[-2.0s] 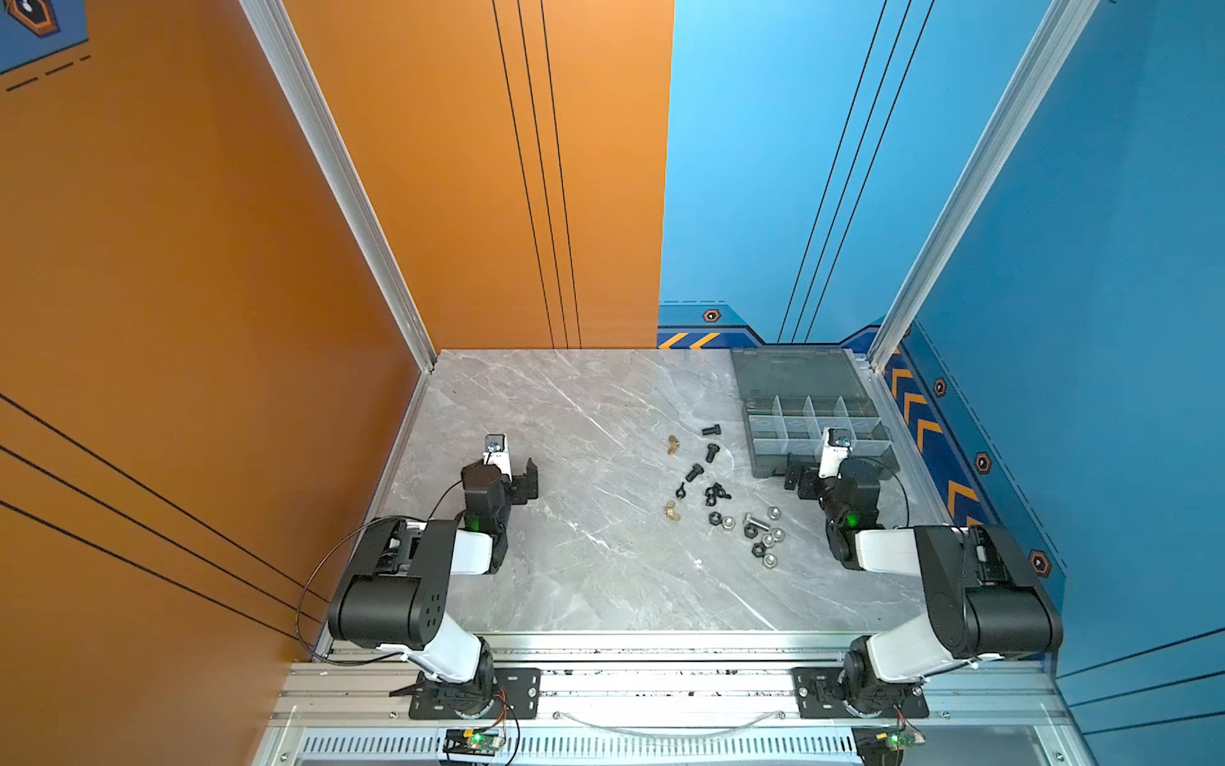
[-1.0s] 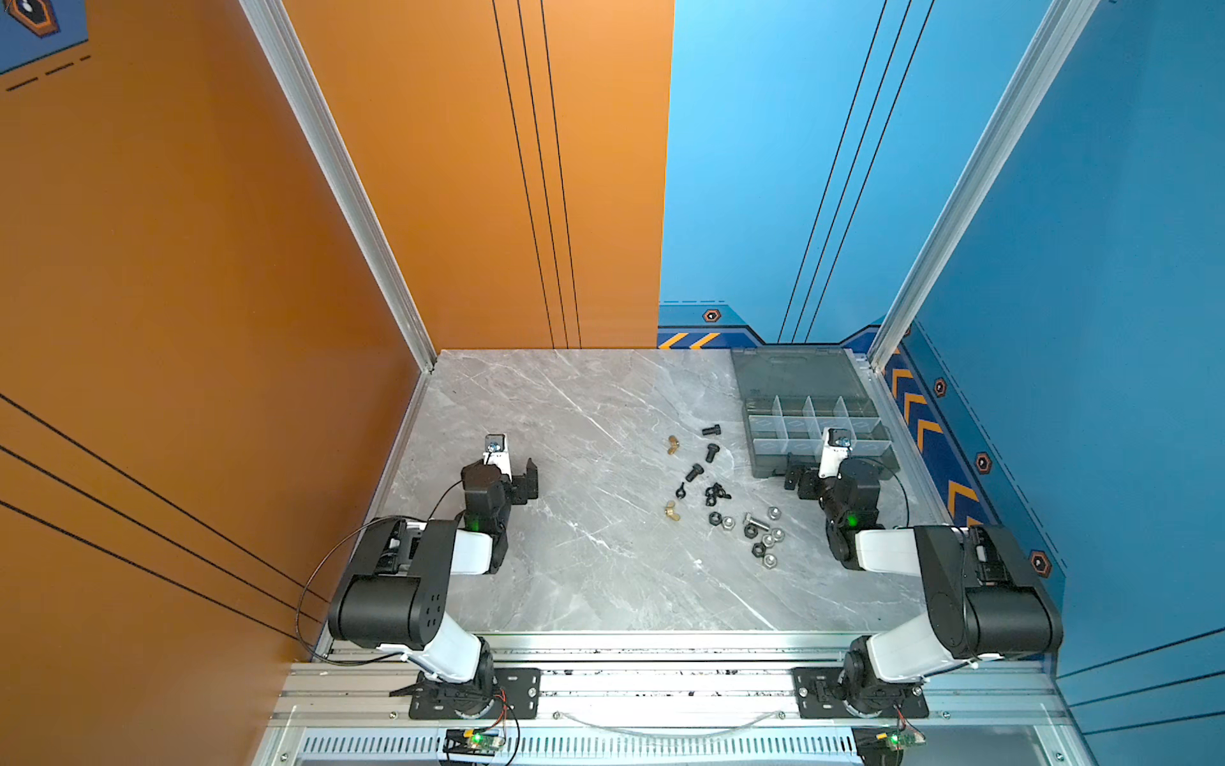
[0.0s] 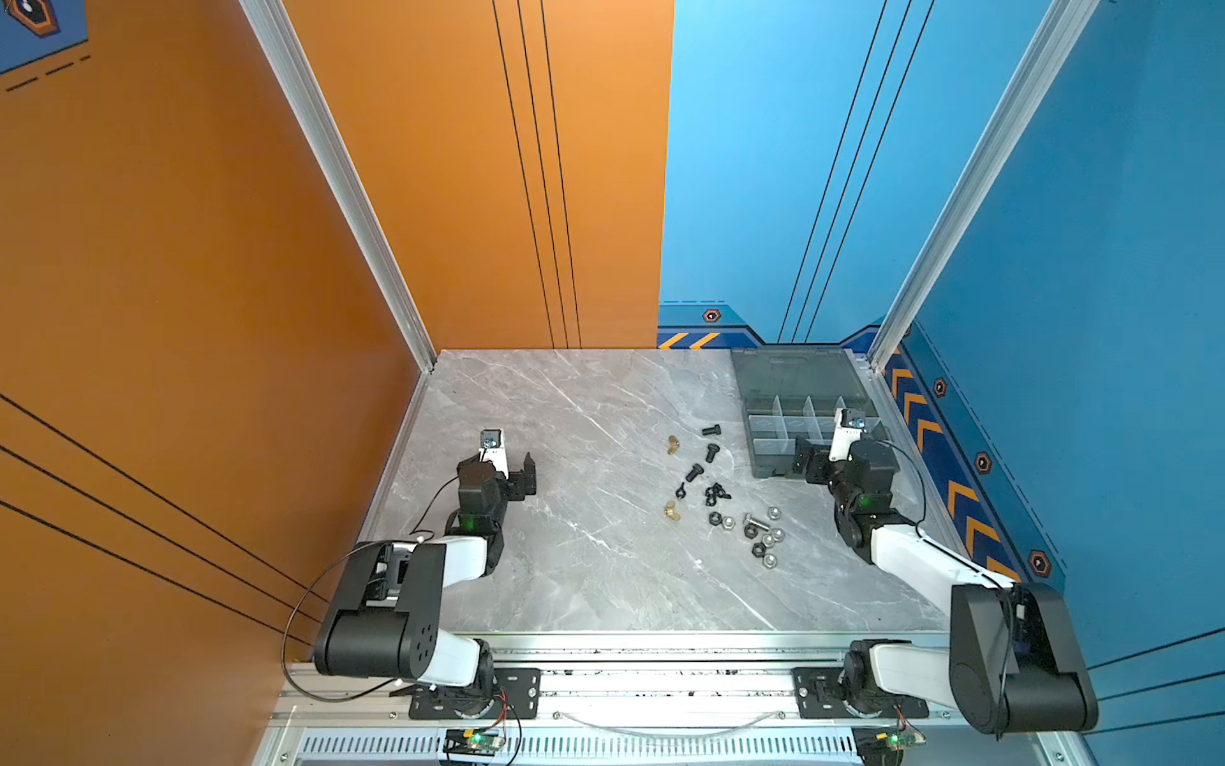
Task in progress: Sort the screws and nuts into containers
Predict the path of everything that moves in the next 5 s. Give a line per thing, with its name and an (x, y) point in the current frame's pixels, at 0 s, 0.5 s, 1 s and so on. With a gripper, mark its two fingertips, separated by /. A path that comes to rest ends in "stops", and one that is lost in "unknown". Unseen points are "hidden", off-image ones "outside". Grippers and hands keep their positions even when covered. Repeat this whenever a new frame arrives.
robot's left gripper: (481, 456)/(528, 456) (501, 440)/(547, 439) (533, 475)/(574, 466) (542, 492)/(579, 479) (543, 496)/(580, 483) stops
robot's right gripper: (798, 440)/(846, 444) (742, 452)/(786, 451) (683, 493)/(722, 493) (655, 498)/(684, 497) (657, 504)/(679, 503) (659, 506)/(675, 505) (661, 509)/(675, 508) stops

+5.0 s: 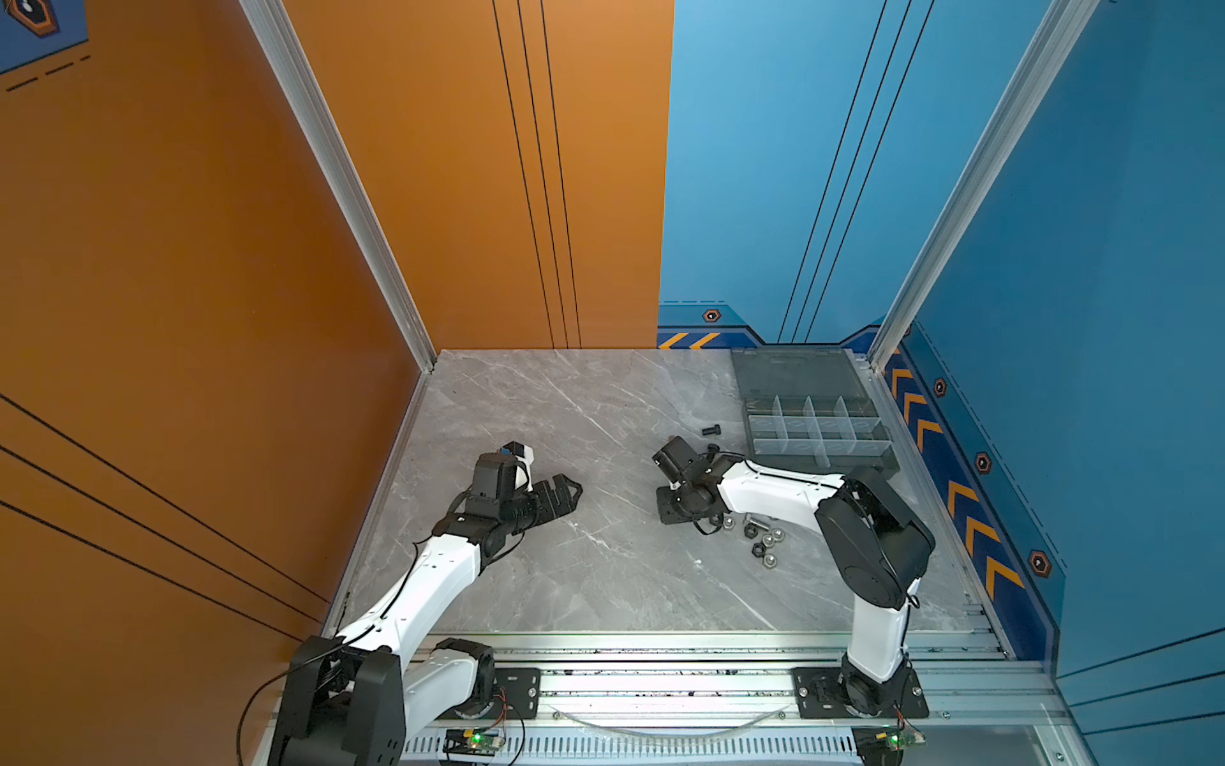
robot's right gripper: (668, 512)/(674, 511) (666, 506)/(672, 505) (709, 458)/(715, 458) (780, 423)/(786, 425) (769, 419)/(775, 421) (762, 417)/(767, 419) (757, 419)/(762, 421) (752, 417)/(769, 421) (701, 410)/(723, 414) (666, 434)/(690, 437) (665, 437)/(686, 438)

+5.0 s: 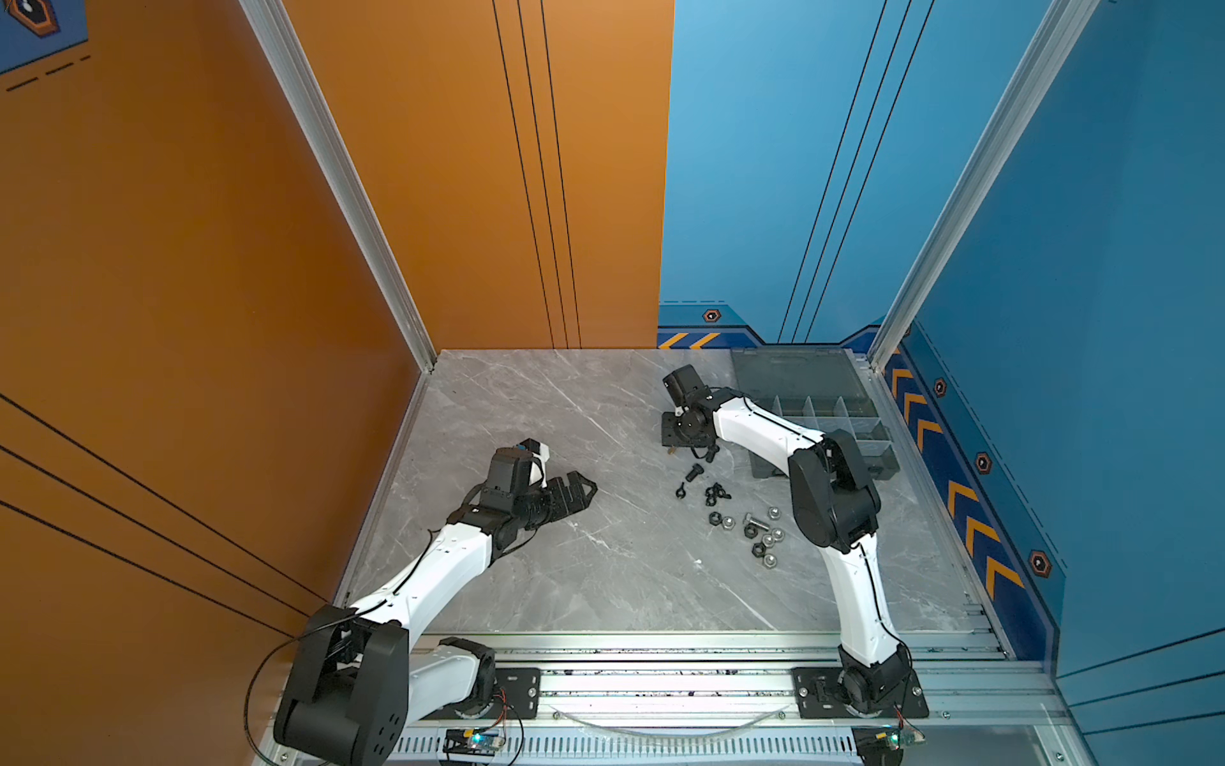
robot's left gripper: (559, 503)/(595, 487) (557, 503)/(594, 488) (558, 503)/(594, 488) (557, 504)/(594, 488) (557, 503)/(594, 488) (560, 502)/(595, 486) (577, 505)/(612, 489) (590, 500)/(624, 484) stops
robot's right gripper: (665, 437)/(686, 438) (665, 437)/(683, 437) (671, 441)/(684, 441) (675, 441)/(681, 441) (685, 447)/(690, 447) (737, 399)/(741, 400) (767, 418)/(771, 419) (768, 430)/(772, 431) (764, 422)/(780, 426) (754, 425)/(775, 429) (716, 482)/(739, 484)

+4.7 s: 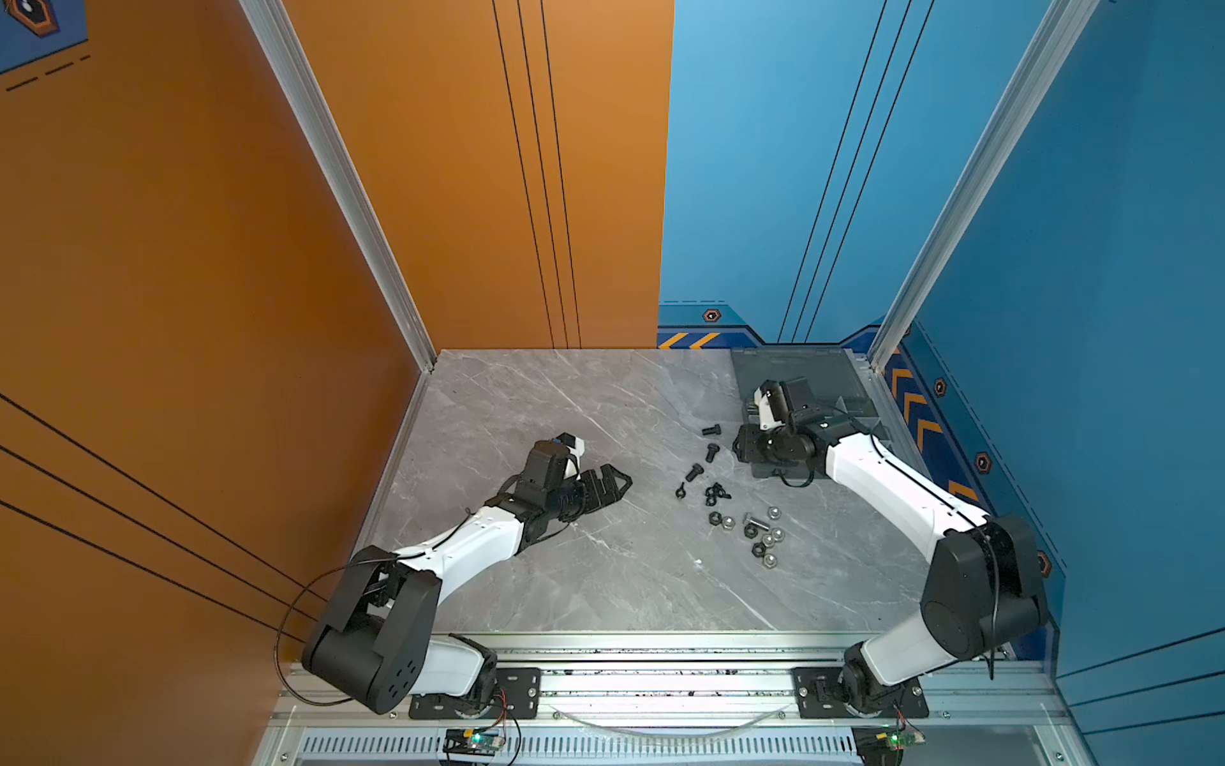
robot's right gripper: (735, 445)/(757, 448) (703, 494)/(725, 496) (672, 487)/(695, 492) (664, 488)/(686, 492) (669, 494)/(687, 497) (672, 495)/(684, 497) (675, 498)/(684, 499) (680, 500)/(682, 500) (681, 495)/(682, 495) (743, 441)/(743, 441) (804, 430)/(805, 431)

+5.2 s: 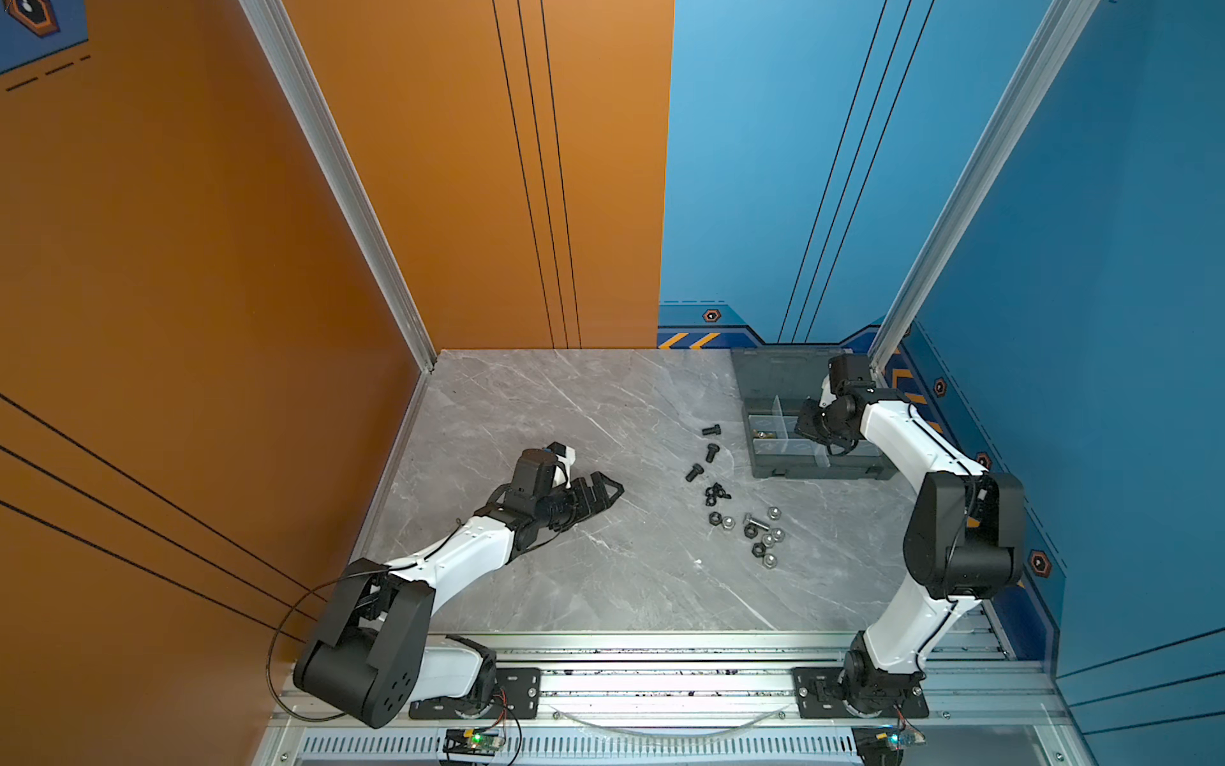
robot's right gripper: (805, 431)/(806, 431) (799, 433)/(803, 434) (791, 427)/(808, 434) (734, 460)/(755, 466) (713, 494)/(734, 498) (712, 500)/(733, 504) (715, 484)/(733, 487) (729, 492)/(741, 492) (723, 493)/(734, 493) stops

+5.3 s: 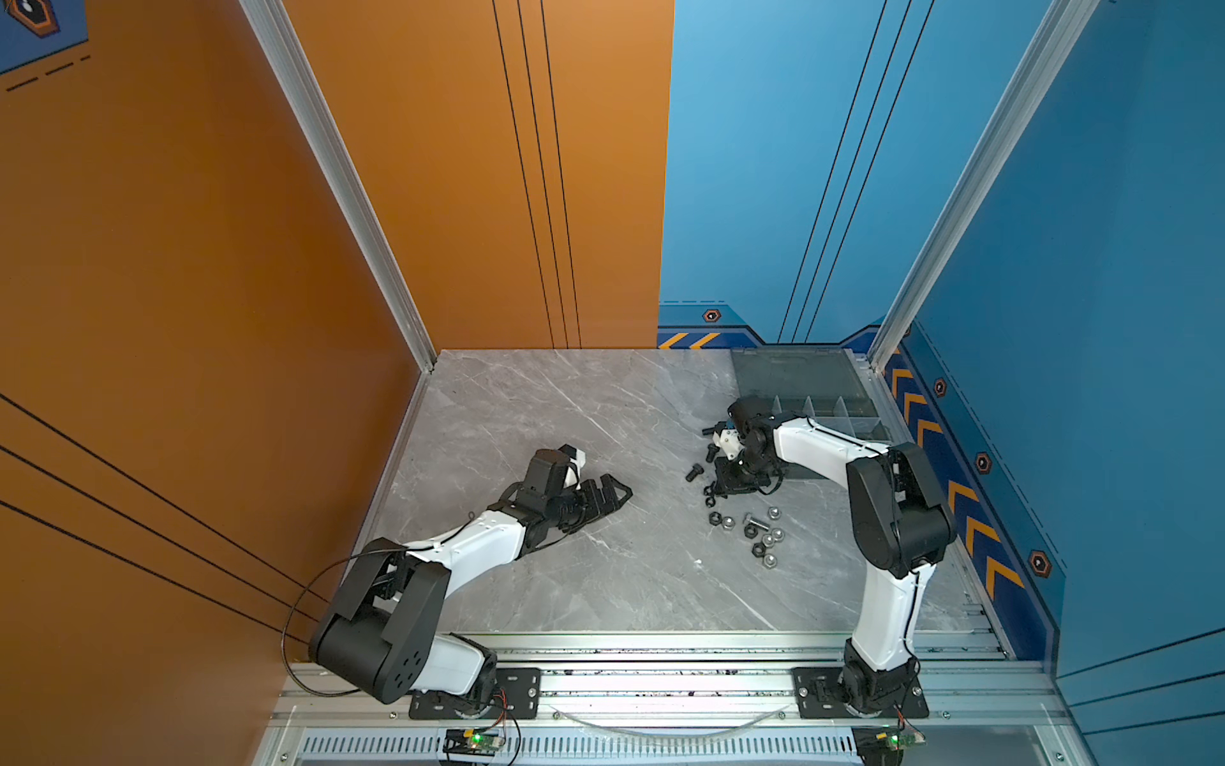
robot's right gripper: (718, 493)/(726, 492) (715, 493)/(723, 492) (717, 490)/(721, 489) (721, 488)/(722, 488) (763, 447)/(765, 447) (803, 423)/(805, 423) (802, 428)/(804, 428) (796, 424)/(810, 429) (761, 438)/(781, 443) (715, 484)/(737, 490) (711, 483)/(730, 490)

